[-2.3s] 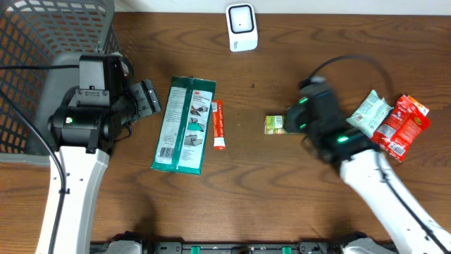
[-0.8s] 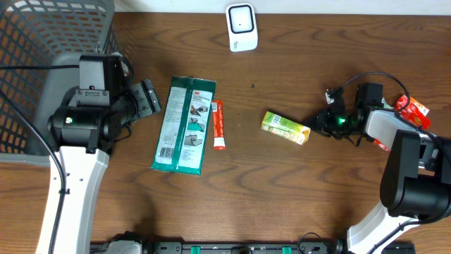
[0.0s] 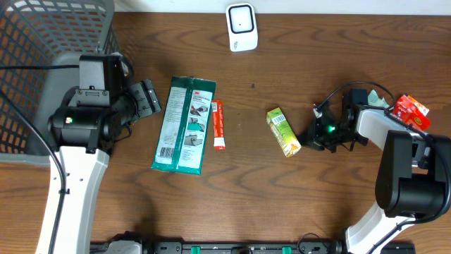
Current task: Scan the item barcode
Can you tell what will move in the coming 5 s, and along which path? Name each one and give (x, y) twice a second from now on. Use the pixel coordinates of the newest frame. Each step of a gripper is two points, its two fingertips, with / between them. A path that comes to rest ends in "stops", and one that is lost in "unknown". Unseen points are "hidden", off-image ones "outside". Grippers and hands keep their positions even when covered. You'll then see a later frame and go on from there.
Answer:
green and yellow juice carton: (283, 132) (283, 132) (283, 132) (283, 132) (283, 131) (283, 129) (282, 123) (281, 107) (275, 95) (267, 86) (259, 77)
robot's left gripper: (121, 103)/(153, 94) (121, 103)/(153, 94) (121, 103)/(153, 94) (121, 103)/(153, 94) (121, 103)/(153, 94) (121, 103)/(153, 94) (121, 103)/(153, 94) (121, 93)/(153, 84) (191, 83)/(216, 88) (241, 77)/(253, 95) (239, 71)/(254, 89)
robot's right gripper: (297, 142)/(297, 142) (304, 124)/(320, 128) (286, 133)/(303, 130) (283, 148)/(294, 144) (283, 142)/(293, 138) (283, 138)/(292, 134) (285, 134)/(289, 132) (286, 114)/(289, 113) (278, 103)/(278, 102) (269, 93)/(268, 90) (262, 90)/(261, 88)

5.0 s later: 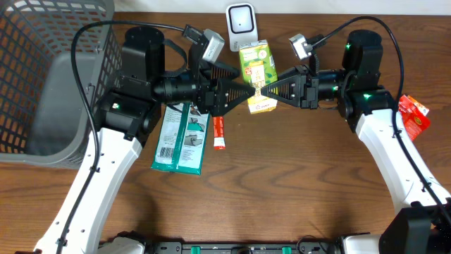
green and yellow juice carton: (259, 77) (251, 78) (245, 78) (243, 77) (240, 74) (229, 74) (215, 75) (215, 66) (223, 49) hidden hidden
robot's left gripper: (239, 71)/(254, 89) (235, 57)/(253, 78) (240, 63)/(252, 78) (239, 62)/(249, 74) (240, 64)/(246, 72) (237, 68)/(243, 74) (214, 78)/(223, 81) (197, 50)/(208, 50) (216, 43)/(225, 46) (219, 5)/(228, 10) (220, 20)/(225, 26)
robot's right gripper: (262, 90)/(261, 88) (255, 89)/(254, 87) (251, 91)/(250, 89) (247, 89)/(246, 86) (246, 86)/(245, 83) (246, 82)/(246, 75) (264, 90)/(270, 88) (289, 112)/(305, 112) (285, 113)/(316, 113) stops

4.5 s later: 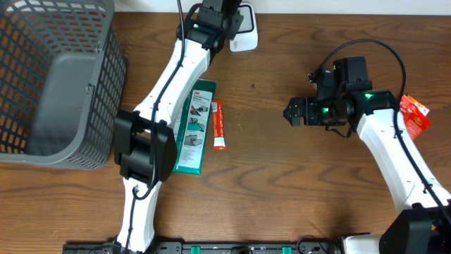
green and yellow juice carton: hidden hidden (232, 28) (244, 44) (259, 69) (301, 91) (334, 126) (347, 135) stops
robot's left gripper: (219, 5)/(228, 10) (220, 20)/(225, 26) (229, 18)/(233, 25) (227, 24)/(233, 30) (254, 62)/(263, 65) (297, 85)/(305, 86) (320, 108)/(341, 118) (268, 68)/(285, 72) (196, 73)/(218, 73) (183, 76)/(205, 76) (179, 76)/(202, 76)
robot's right gripper: (285, 113)/(316, 113) (285, 113)/(316, 113) (285, 113)/(316, 113) (285, 113)/(316, 114) (285, 118)/(313, 119) (347, 108)/(372, 123) (344, 108)/(372, 124) (329, 114)/(349, 122) (331, 124)/(333, 125) (357, 125)/(358, 125) (331, 123)/(331, 123)

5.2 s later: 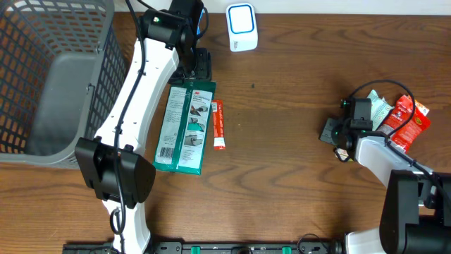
green and yellow juice carton: (351, 138) (370, 142) stops
thin red stick sachet: (218, 124) (218, 124) (218, 124) (218, 124) (219, 124) (221, 124) (227, 123) (249, 121) (255, 121) stops
red snack pouch: (402, 128) (411, 132) stops
robot's left gripper: (178, 76)/(203, 76) (176, 77)/(202, 78) (158, 85)/(184, 85) (150, 78)/(175, 76) (125, 93)/(153, 90) (139, 110)/(163, 107) (144, 113)/(167, 110) (157, 110)/(180, 106) stops
robot's right gripper: (332, 131)/(332, 131) (353, 133)/(353, 133) (310, 123)/(321, 125) (243, 127)/(260, 121) (226, 118)/(241, 114) (212, 125)/(225, 121) (225, 125)/(235, 122) (247, 126)/(255, 124) (255, 132)/(266, 130) (257, 134)/(266, 132) (259, 134)/(266, 132)

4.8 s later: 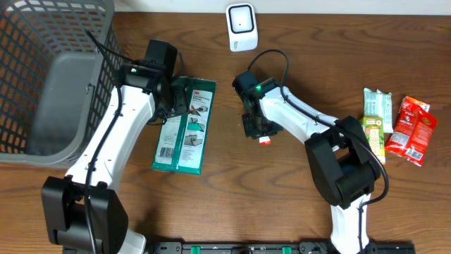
thin red stick sachet: (257, 121) (254, 116) (252, 110) (249, 101) (247, 87) (247, 78) (248, 77) (247, 74) (246, 72) (244, 71) (236, 70)
robot's left gripper: (159, 112)/(181, 108) (159, 111)/(181, 107) (179, 113)/(200, 112) (215, 99)/(230, 101) (233, 81)/(243, 88) (247, 74)/(254, 84) (249, 74)/(255, 83) (249, 75)/(255, 82) (249, 76)/(252, 79) (250, 75)/(251, 77) (242, 79)/(243, 79)
robot's right gripper: (259, 134)/(266, 133) (262, 133)/(263, 133) (260, 124)/(260, 124) (253, 112)/(253, 112) (247, 101)/(247, 101) (247, 98)/(247, 98) (247, 96)/(247, 96) (246, 93)/(246, 93) (246, 90)/(246, 90) stops

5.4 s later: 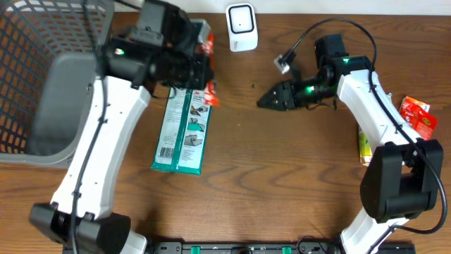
thin red stick sachet: (209, 69) (203, 56) hidden hidden hidden hidden hidden hidden hidden hidden (226, 61)
robot's left gripper: (206, 73)/(207, 73) (203, 57)/(204, 57) (226, 33)/(227, 34) (227, 30)/(228, 31) (219, 26)/(220, 27) (217, 30)/(218, 31) (218, 33)/(218, 34) (223, 32)/(224, 33) (217, 30)/(217, 31) (213, 46)/(213, 46) (231, 74)/(232, 74)
robot's right gripper: (261, 106)/(269, 106) (286, 132)/(318, 133) (287, 126)/(319, 126) stops

